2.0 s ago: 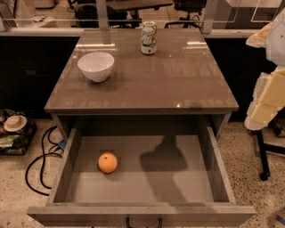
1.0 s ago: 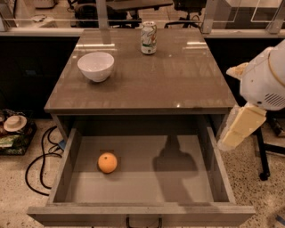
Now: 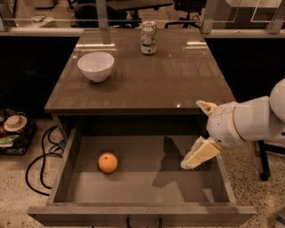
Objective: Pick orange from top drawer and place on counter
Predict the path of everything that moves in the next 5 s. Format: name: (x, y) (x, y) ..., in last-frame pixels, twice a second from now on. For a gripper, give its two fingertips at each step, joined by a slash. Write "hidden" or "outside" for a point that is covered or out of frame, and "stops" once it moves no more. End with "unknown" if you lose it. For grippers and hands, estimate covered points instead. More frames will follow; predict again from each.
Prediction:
robot gripper: (197, 102)/(183, 166) (193, 108)/(178, 171) (191, 109)/(176, 171) (177, 119)/(164, 177) (162, 130)/(150, 183) (153, 134)/(139, 185) (143, 138)/(127, 187) (139, 134)/(122, 186) (132, 133)/(116, 185) (126, 134)/(110, 186) (120, 136)/(105, 188)

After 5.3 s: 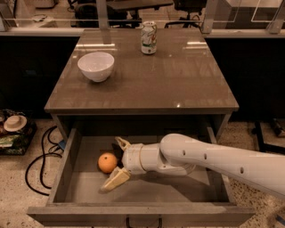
orange: (108, 163) (108, 163) (107, 163) (107, 163) (106, 164) (106, 161) (106, 161) (108, 156) (119, 136) (137, 105) (156, 80)
robot gripper: (116, 138)/(102, 189) (112, 145)/(101, 180) (108, 151)/(101, 172) (107, 152)/(100, 173) (106, 153)/(99, 174) (106, 149)/(98, 171) (107, 147)/(96, 173) (111, 141)/(96, 169) (124, 120)/(104, 148) (144, 90)/(121, 115) (164, 66)/(138, 88)

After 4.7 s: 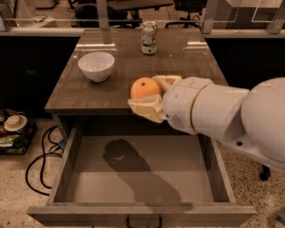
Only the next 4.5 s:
orange: (146, 93) (158, 78) (165, 72) (173, 66) (180, 61) (184, 59) (182, 65) (182, 73) (182, 75) (182, 76)
robot gripper: (153, 78)/(129, 102) (167, 64)/(140, 86) (175, 59)/(147, 79) (180, 55)/(156, 73) (185, 51)/(165, 66) (187, 50)/(171, 64) (184, 57)/(170, 67) (185, 65)/(170, 75) (185, 70)/(170, 80) (184, 70)/(170, 80)

